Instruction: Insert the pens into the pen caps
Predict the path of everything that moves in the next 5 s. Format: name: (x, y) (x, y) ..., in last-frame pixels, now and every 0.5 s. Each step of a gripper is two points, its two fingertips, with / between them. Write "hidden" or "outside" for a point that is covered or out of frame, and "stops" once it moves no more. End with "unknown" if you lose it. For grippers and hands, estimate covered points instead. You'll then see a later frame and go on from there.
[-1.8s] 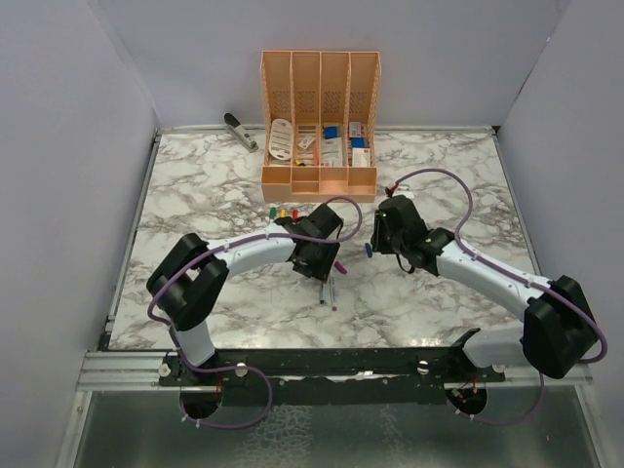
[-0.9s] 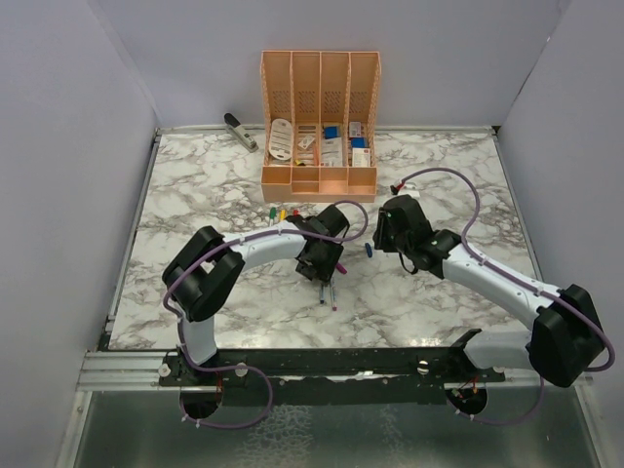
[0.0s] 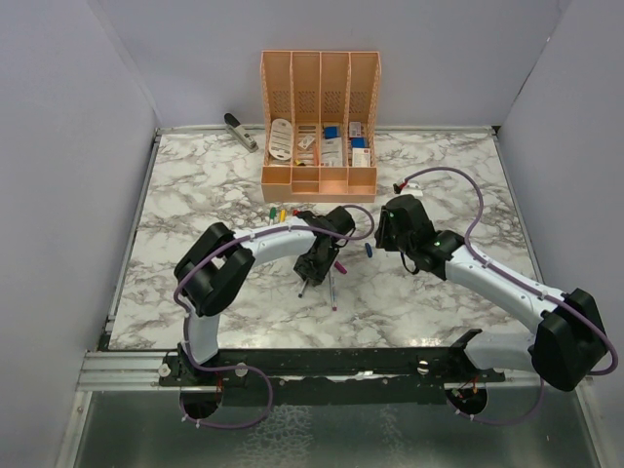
white pen with blue tip: (310, 278) (307, 277) (305, 276) (303, 275) (303, 275) (299, 260) (298, 251) (302, 247) (307, 242) (320, 234) (343, 221)
blue pen cap: (369, 250) (369, 250) (369, 250) (369, 250) (369, 250) (369, 250) (369, 250) (368, 250) (366, 246) (367, 213) (366, 182)
robot's left gripper: (305, 279)/(313, 283) (304, 278)/(313, 283) (299, 274)/(307, 278) (302, 276)/(304, 277) (301, 274)/(304, 276) (301, 260)/(304, 261) (299, 253)/(301, 254) (305, 245)/(308, 246) (308, 242)/(310, 243) (322, 236)/(324, 238) (343, 222)/(345, 224)
robot's right gripper: (377, 234)/(386, 234) (377, 232)/(386, 232) (377, 233)/(386, 233) (378, 232)/(387, 233) (375, 241)/(386, 241) (366, 244)/(377, 243) (361, 243)/(372, 242) (364, 247)/(371, 246) (366, 246)/(368, 245) (363, 203)/(365, 203) (367, 172)/(369, 172)

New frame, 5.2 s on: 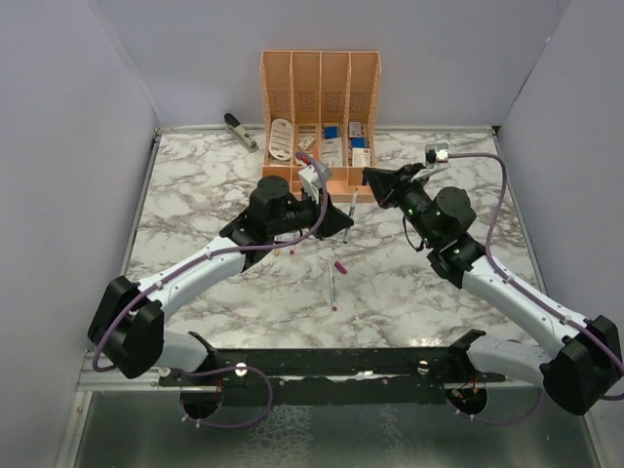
white pen with blue tip: (351, 215) (356, 220) (357, 219) (357, 218) (357, 217) (357, 217) (354, 214) (349, 211) (345, 210) (339, 208) (334, 204)
blue pen cap: (365, 177) (365, 173) (364, 178) (364, 181) (363, 183) (361, 186) (357, 188) (352, 188) (347, 189) (342, 187) (336, 181)
robot's left gripper: (351, 219)/(353, 220) (357, 223)/(358, 225) (358, 222)/(359, 224) (358, 221)/(359, 223) (358, 221)/(359, 222) (358, 220)/(359, 222) (355, 215)/(357, 217) (351, 208)/(353, 210) (345, 208)/(347, 209) (339, 207)/(341, 208) (338, 206)/(340, 207)
robot's right gripper: (366, 169)/(368, 169) (367, 164)/(368, 163) (366, 171)/(367, 170) (366, 172)/(367, 171) (365, 174)/(366, 173) (363, 178)/(364, 177) (356, 184)/(358, 183) (352, 181)/(353, 180) (347, 184)/(348, 183) (342, 186)/(343, 185) (337, 192)/(342, 189)

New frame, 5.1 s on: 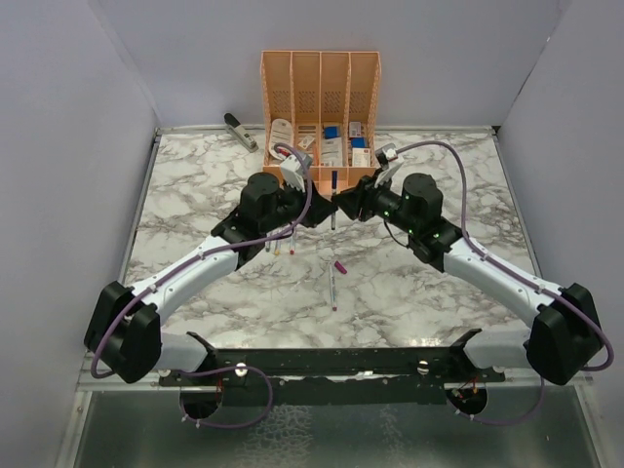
white pen with blue tip: (333, 204) (320, 229) (312, 237) (308, 236) (313, 238) (318, 239) (318, 239) (318, 239) (314, 238) (308, 236) (303, 235)
blue pen cap: (334, 179) (323, 207) hidden hidden (323, 221) hidden hidden hidden hidden hidden hidden
robot's left gripper: (335, 205)/(337, 206) (320, 230)/(323, 231) (313, 236)/(315, 236) (308, 236)/(310, 236) (305, 236)/(313, 236) (307, 230)/(316, 231) (309, 230)/(323, 231) (313, 229)/(325, 231) (307, 229)/(310, 229) (299, 227)/(306, 228) (296, 226)/(308, 228)
robot's right gripper: (334, 196)/(341, 192) (347, 168)/(358, 164) (358, 176)/(369, 172) (360, 186)/(372, 183) (361, 188)/(372, 185) (363, 192)/(374, 189) stops

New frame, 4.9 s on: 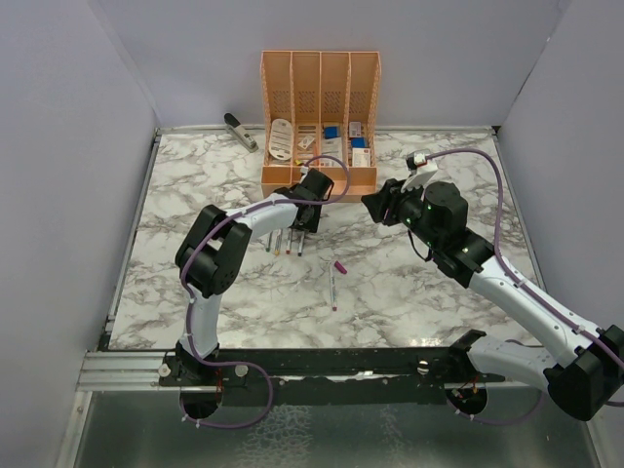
white pen with magenta tip: (332, 288) (332, 288) (332, 288) (332, 288) (332, 288) (332, 288) (328, 287) (321, 287) stops
robot's left gripper: (296, 226)/(308, 228) (300, 224)/(312, 227) (296, 240)/(309, 243) (307, 267)/(319, 272) (320, 281)/(334, 288) (329, 281)/(342, 288) (320, 289)/(332, 296) (313, 288)/(325, 294) (311, 280)/(321, 286) (313, 282)/(322, 287) (318, 284)/(322, 287)
robot's right gripper: (363, 196)/(375, 194) (362, 201)/(374, 198) (369, 231)/(377, 228) (369, 245)/(377, 242) (377, 247)/(385, 245) (382, 243)/(390, 242) stops

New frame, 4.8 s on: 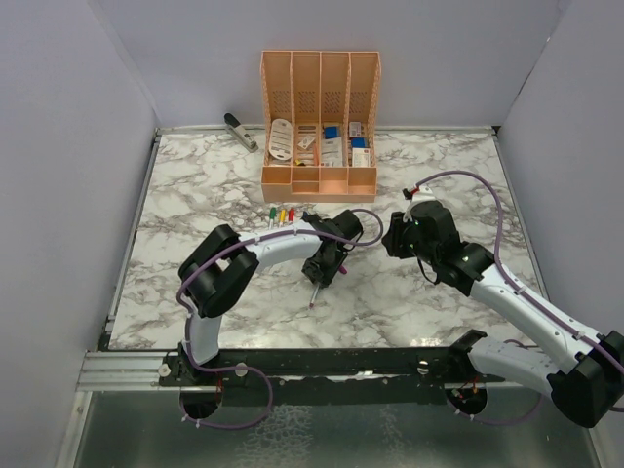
white pen with magenta tip: (319, 287) (319, 287) (319, 287) (309, 266) (302, 249) (307, 245) (309, 244) (303, 241) (298, 239) stops
robot's left gripper: (315, 282)/(322, 287) (319, 287)/(321, 288) (319, 284)/(320, 285) (304, 260)/(306, 261) (304, 249)/(306, 249) (311, 243)/(313, 244) (312, 241)/(313, 242) (304, 238)/(306, 239) (299, 236)/(301, 237) stops
robot's right gripper: (384, 239)/(392, 238) (384, 238)/(392, 236) (382, 241)/(390, 240) (368, 253)/(377, 250) (351, 260)/(360, 255) (340, 268)/(349, 262) (337, 269)/(346, 263) (334, 269)/(341, 264) (337, 271)/(345, 266) (337, 271)/(343, 267) (338, 267)/(339, 266)

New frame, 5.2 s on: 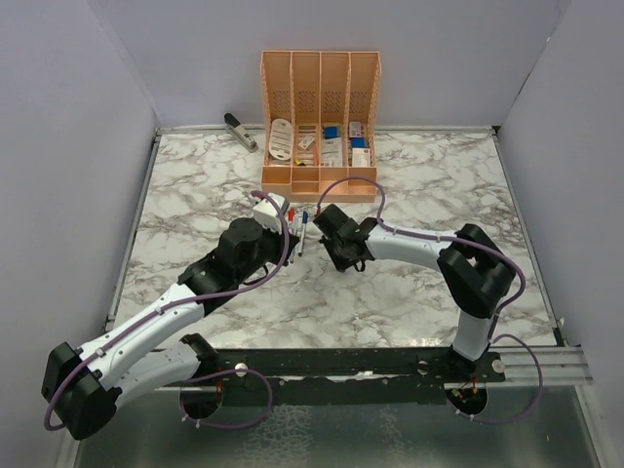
white pen with magenta tip: (294, 239) (311, 234) (336, 226) (349, 219) (350, 220) (352, 219) (353, 218) (353, 218) (353, 218) (353, 217) (351, 213)
magenta pen cap: hidden hidden (360, 175) (363, 179) (362, 179) (361, 180) (360, 180) (359, 181) (359, 182) (357, 184) (355, 188)
robot's left gripper: (295, 236)/(297, 237) (313, 235)/(315, 236) (342, 230)/(344, 231) (350, 217)/(351, 219) (352, 220)/(353, 221) (354, 219)/(355, 220) (356, 218)/(357, 219) (356, 218)/(357, 219) (355, 217)/(356, 218) (354, 211)/(355, 213) (352, 209)/(353, 210)
robot's right gripper: (341, 264)/(342, 263) (361, 194)/(363, 194) (359, 173)/(361, 172) (363, 177)/(364, 176) (361, 180)/(363, 178) (360, 181)/(361, 180) (359, 182)/(360, 180) (358, 182)/(359, 181) (356, 184)/(357, 182) (356, 187)/(357, 185) (355, 188)/(356, 187)

